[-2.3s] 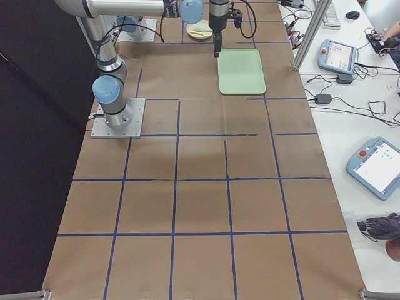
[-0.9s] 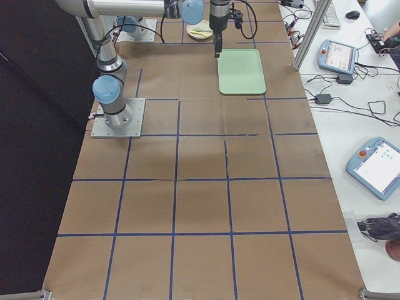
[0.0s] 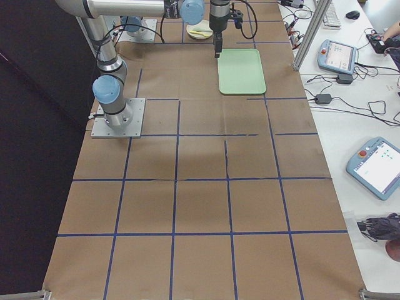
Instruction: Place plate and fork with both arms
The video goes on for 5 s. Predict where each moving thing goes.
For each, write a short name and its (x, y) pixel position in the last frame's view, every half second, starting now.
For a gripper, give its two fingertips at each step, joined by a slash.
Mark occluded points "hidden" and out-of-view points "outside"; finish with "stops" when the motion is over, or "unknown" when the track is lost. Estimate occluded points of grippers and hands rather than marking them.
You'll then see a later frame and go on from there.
cream round plate: (201, 30) (201, 30) (201, 30) (201, 30) (201, 30) (201, 30) (201, 29) (204, 31) (212, 37) (220, 43) (228, 51)
yellow plastic fork: (200, 32) (200, 32) (200, 32) (200, 32) (200, 32) (200, 32) (200, 32) (204, 34) (212, 40) (221, 47) (229, 55)
pale green spoon: (202, 29) (202, 29) (202, 29) (202, 29) (202, 29) (202, 29) (202, 28) (205, 30) (213, 36) (222, 43) (229, 50)
robot's left gripper: outside outside (204, 12)/(200, 15) (204, 16)/(200, 19) (204, 20)/(201, 21) (203, 22)/(202, 23) (203, 22)/(203, 22) (204, 22)/(204, 22) (208, 25)/(208, 25) (217, 33)/(217, 34) (223, 43)/(223, 43)

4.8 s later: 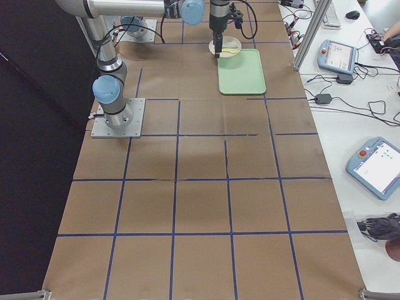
cream round plate: (225, 47) (232, 56) (238, 64) (239, 66) (240, 68) stops
yellow plastic fork: (226, 51) (233, 60) (238, 67) (239, 69) stops
pale green spoon: (226, 46) (233, 56) (238, 63) (239, 65) stops
robot's left gripper: (220, 39)/(221, 39) (226, 48)/(226, 49) (230, 55)/(231, 56) (232, 58)/(232, 58) (233, 58)/(233, 58) (230, 54)/(233, 57) (225, 37)/(228, 42) (213, 9)/(213, 16) outside outside outside
robot's right gripper: (215, 45)/(217, 58) (215, 46)/(217, 58) (215, 46)/(217, 58) (215, 45)/(217, 58) (215, 46)/(217, 58) (215, 46)/(217, 58) (215, 45)/(217, 58) (218, 45)/(219, 57) (225, 47)/(226, 59) (230, 47)/(232, 59) (238, 44)/(239, 55)

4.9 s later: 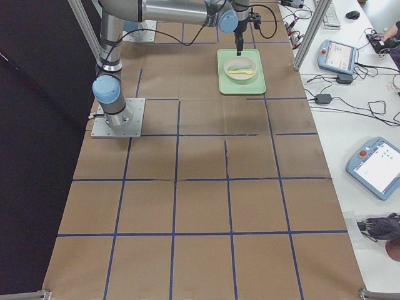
robot's right gripper: (237, 44)/(238, 55) (239, 46)/(241, 57) (240, 54)/(241, 64) (240, 59)/(241, 69) (240, 64)/(241, 71) (240, 68)/(240, 73) (239, 69)/(240, 74) (239, 71)/(240, 75) (239, 71)/(240, 74) (239, 72)/(240, 74) (242, 69)/(242, 71)

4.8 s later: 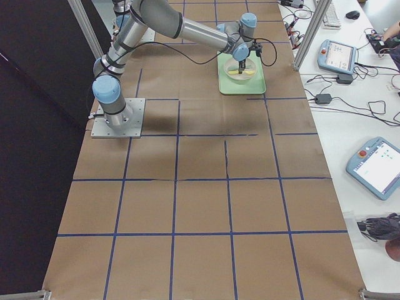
yellow plastic fork: (242, 72) (243, 69) (244, 69) (243, 77) (243, 86) stops
robot's right gripper: (240, 71)/(240, 73) (242, 65)/(243, 67) (243, 67)/(243, 69) (241, 77)/(242, 79) (241, 85)/(241, 87) (240, 87)/(240, 89) (241, 84)/(242, 90) (241, 71)/(242, 82) (231, 63)/(233, 75) (216, 49)/(216, 61) (213, 43)/(214, 55)

